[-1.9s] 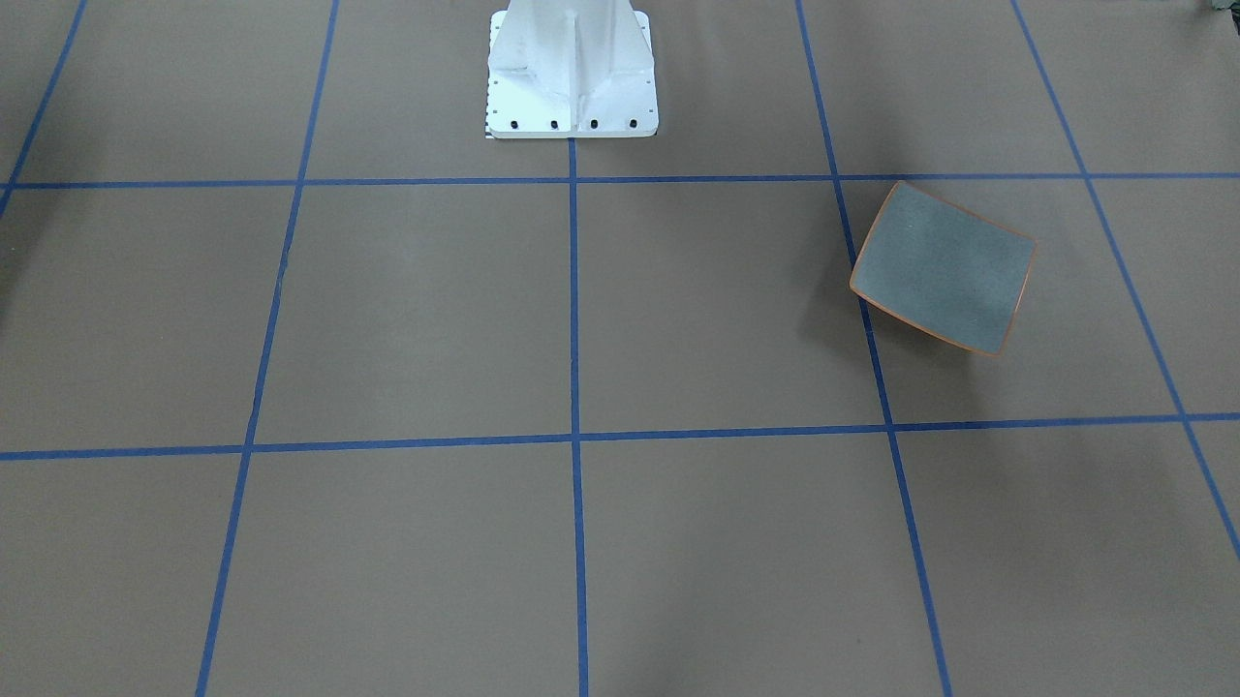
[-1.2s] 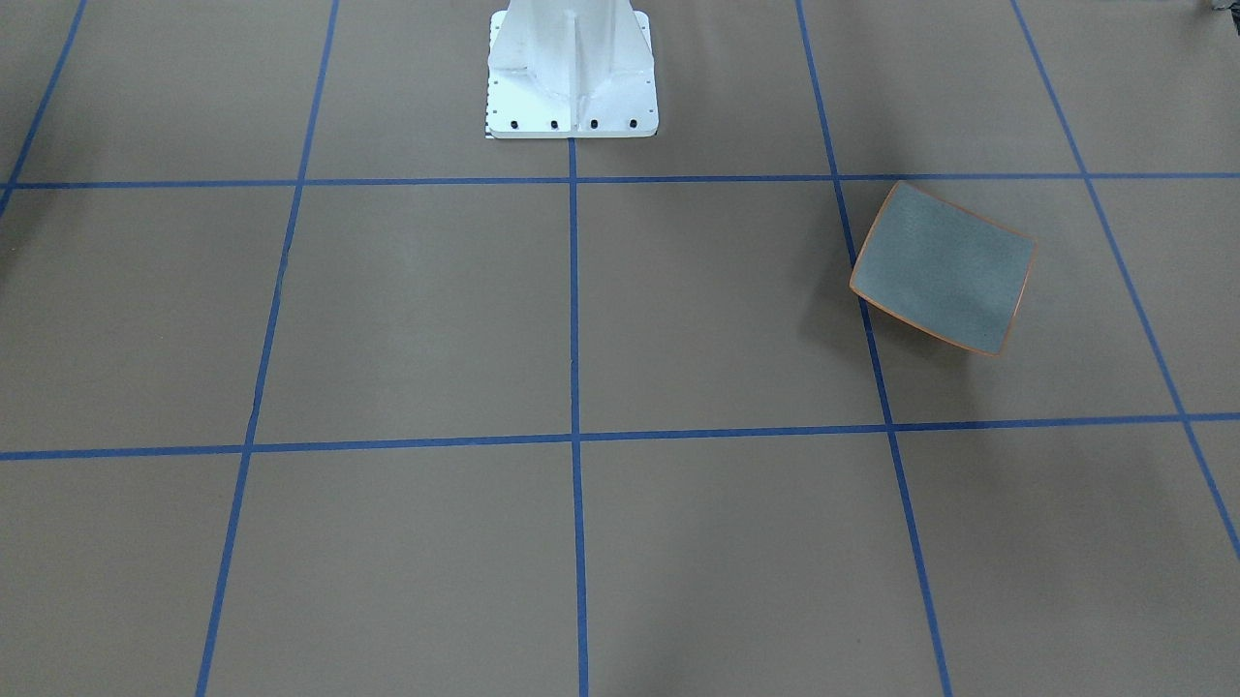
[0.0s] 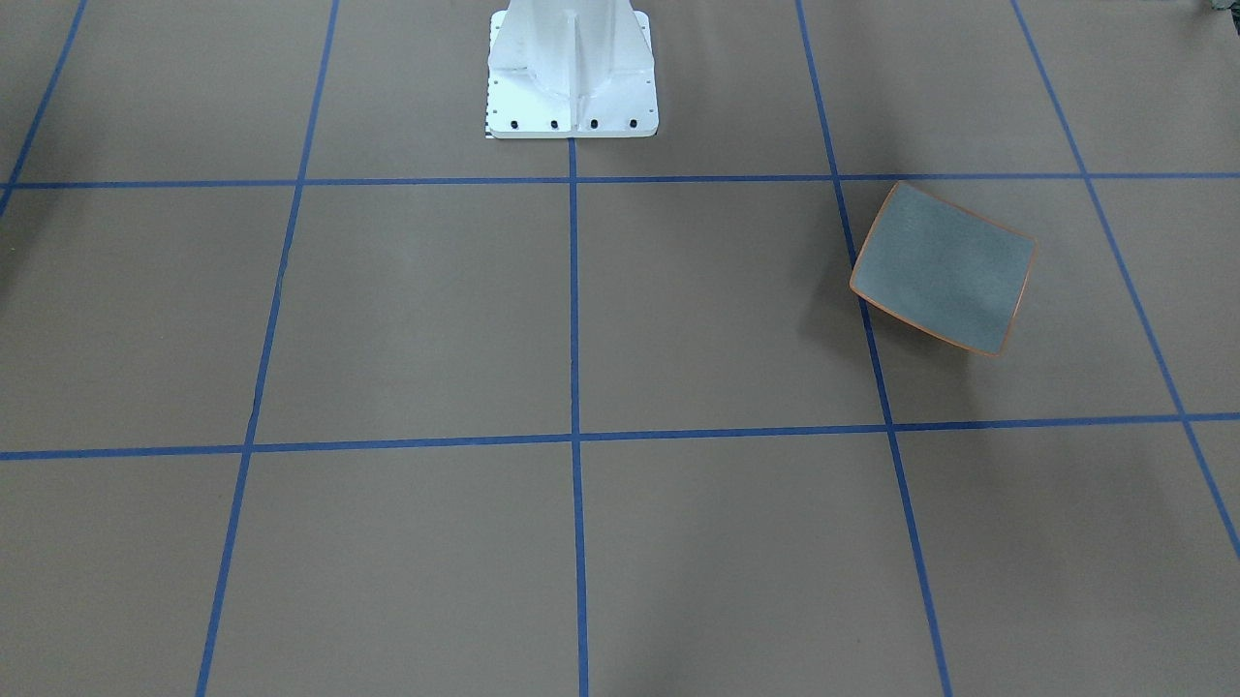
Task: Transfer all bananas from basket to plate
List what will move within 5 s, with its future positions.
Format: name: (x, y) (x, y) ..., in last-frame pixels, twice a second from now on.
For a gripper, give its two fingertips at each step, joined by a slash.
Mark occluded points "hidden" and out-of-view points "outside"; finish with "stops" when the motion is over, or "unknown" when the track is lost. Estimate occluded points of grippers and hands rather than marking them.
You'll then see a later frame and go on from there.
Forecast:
curved yellow banana: hidden hidden (14, 347) (105, 332) (276, 305) (358, 256) (428, 206) (490, 167) (505, 195) stops
robot's left gripper: outside outside outside outside/(1198, 330) (1124, 359)/(1077, 370) (908, 325)/(869, 322) (771, 278)/(737, 257) (663, 232)/(640, 201) (635, 244)/(612, 218) (596, 275)/(566, 253) (559, 265)/(525, 245)
robot's right gripper: outside outside outside (208, 355)/(181, 344) (334, 264)/(306, 259) (425, 186)/(397, 191) (473, 148)/(447, 164) (510, 151)/(484, 169) (523, 181)/(496, 189) stops

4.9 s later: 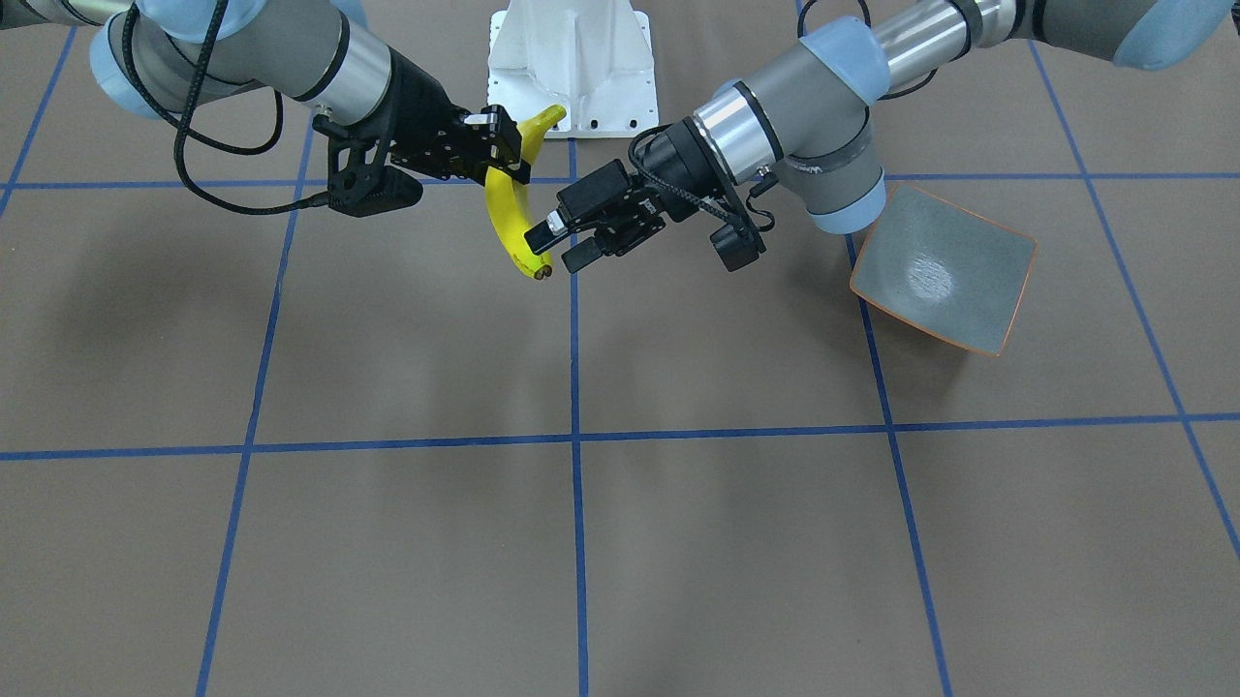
curved yellow banana: (510, 197) (510, 197) (510, 197) (510, 197) (503, 193) (499, 191) (545, 208) (591, 225) (662, 239) (779, 246) (885, 251)
robot's left gripper: (563, 267)/(530, 247) (539, 258)/(505, 238) (531, 259)/(497, 240) (526, 259)/(494, 241) (513, 257)/(494, 246) (510, 252)/(493, 242) (517, 258)/(500, 249) (558, 286)/(541, 278) (698, 307)/(681, 300) (835, 323)/(815, 317) (906, 309)/(883, 304)
robot's right gripper: (529, 178)/(501, 184) (529, 180)/(502, 186) (528, 179)/(500, 185) (528, 178)/(500, 184) (527, 180)/(500, 186) (537, 173)/(486, 185) (530, 171)/(466, 186) (461, 179)/(399, 192) (316, 230)/(258, 244) (163, 324)/(82, 337) (83, 335)/outside

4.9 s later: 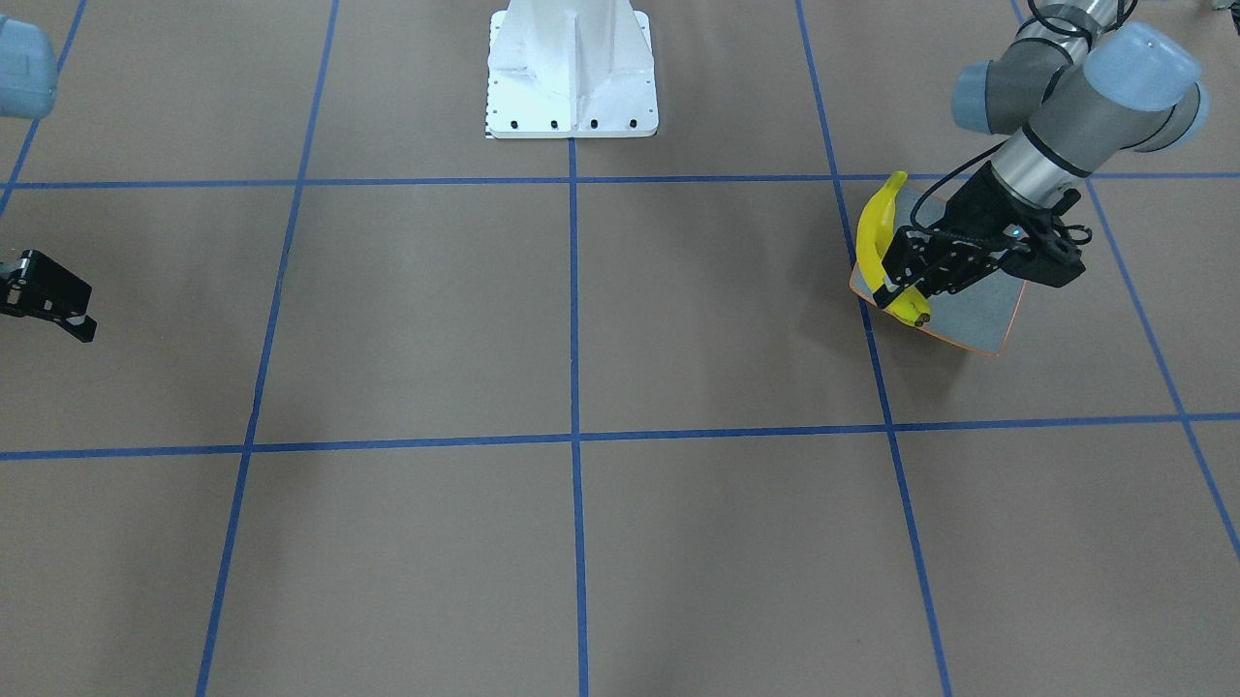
curved yellow banana: (880, 252) (916, 250) (949, 249) (942, 264) (936, 277) stops
robot's left gripper: (896, 311)/(874, 306) (953, 301)/(928, 297) (966, 304)/(941, 301) (965, 318)/(933, 315) (988, 310)/(929, 304) (1025, 325)/(963, 321) (1026, 331)/(963, 327) (1025, 335)/(961, 332) stops
robot's right gripper: (92, 335)/outside (40, 335)/outside (29, 332)/outside (27, 330)/outside outside outside outside outside outside outside outside

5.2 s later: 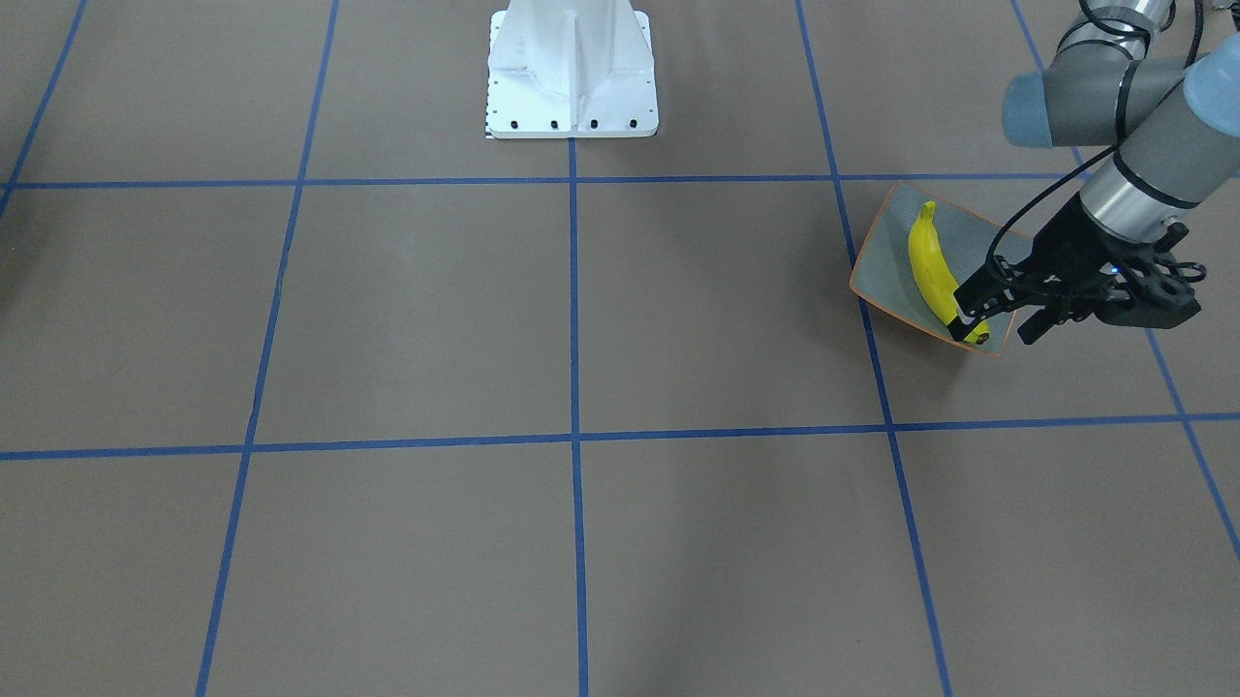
straighter yellow banana: hidden hidden hidden hidden hidden hidden hidden (262, 383) (380, 327) (472, 278) (513, 251)
robot's left gripper: (1017, 341)/(953, 337) (1015, 342)/(950, 337) (1014, 343)/(949, 338) (1012, 343)/(948, 338) (1013, 343)/(948, 338) (1012, 345)/(948, 340) (967, 361)/(901, 354) (818, 360)/(750, 343) (722, 327)/(654, 293) (643, 288)/(575, 245) (598, 262)/(531, 219)
robot's right gripper: outside outside outside outside outside outside (4, 443)/outside (296, 404)/(266, 406) (419, 334)/(389, 341) (500, 291)/(471, 303) (523, 272)/(493, 287)

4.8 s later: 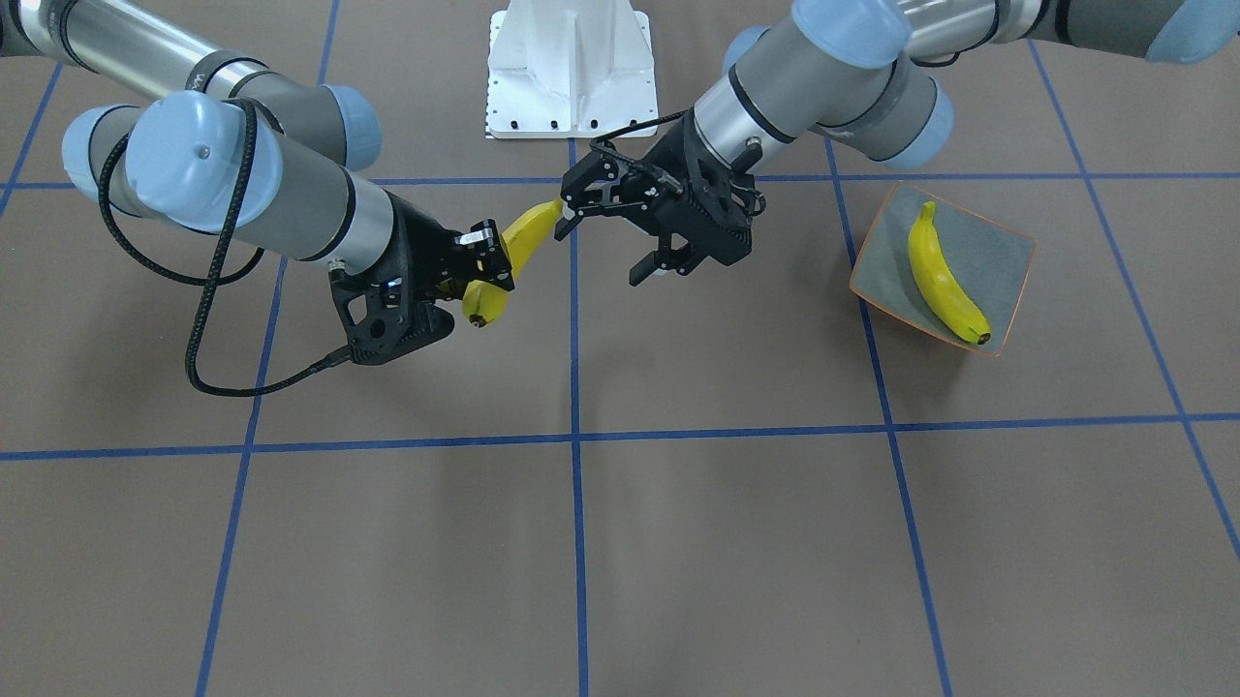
straighter yellow banana: (511, 254) (515, 248) (519, 243) (521, 239) (521, 236) (521, 235) (521, 233) (517, 247) (531, 269) (593, 269) (647, 269)
robot's left gripper: (613, 271)/(545, 228) (584, 251)/(518, 210) (573, 244)/(508, 204) (564, 245)/(503, 209) (556, 244)/(498, 209) (543, 241)/(499, 215) (535, 238)/(505, 221) (535, 238)/(508, 223) (539, 239)/(512, 224) (577, 245)/(552, 232) (693, 231)/(669, 218)
robot's right gripper: (517, 278)/(487, 292) (525, 269)/(495, 284) (525, 268)/(495, 283) (524, 266)/(494, 281) (525, 262)/(496, 277) (526, 260)/(497, 275) (526, 253)/(497, 268) (537, 236)/(474, 267) (534, 231)/(466, 263) (471, 248)/(400, 278) (397, 288)/(326, 311)

